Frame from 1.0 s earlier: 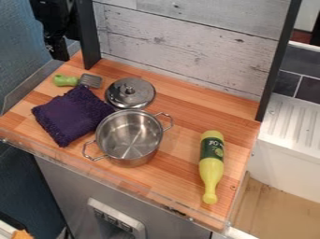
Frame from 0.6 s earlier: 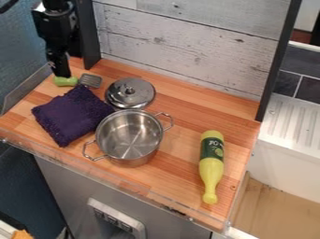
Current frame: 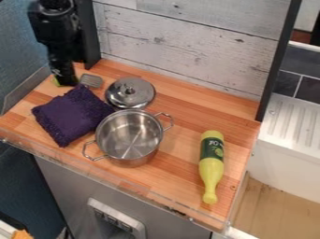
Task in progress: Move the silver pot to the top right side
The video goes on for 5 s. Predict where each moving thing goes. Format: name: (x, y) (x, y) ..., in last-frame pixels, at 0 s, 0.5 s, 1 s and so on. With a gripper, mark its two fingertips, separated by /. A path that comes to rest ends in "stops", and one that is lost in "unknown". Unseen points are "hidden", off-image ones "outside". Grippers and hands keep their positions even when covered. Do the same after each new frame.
silver pot: (129, 138) (129, 138) (129, 138) (129, 138) (130, 131) (132, 123) (140, 102) (161, 93) (192, 109) (209, 105) (210, 107)
black robot gripper: (68, 85)/(79, 63) (93, 122)/(105, 95) (103, 156)/(114, 127) (112, 173)/(124, 145) (117, 163)/(125, 144) (121, 150)/(125, 141) (127, 129)/(130, 121) (147, 119)/(150, 111) (175, 131)/(179, 123) (191, 127)/(194, 120) (190, 135)/(202, 120)

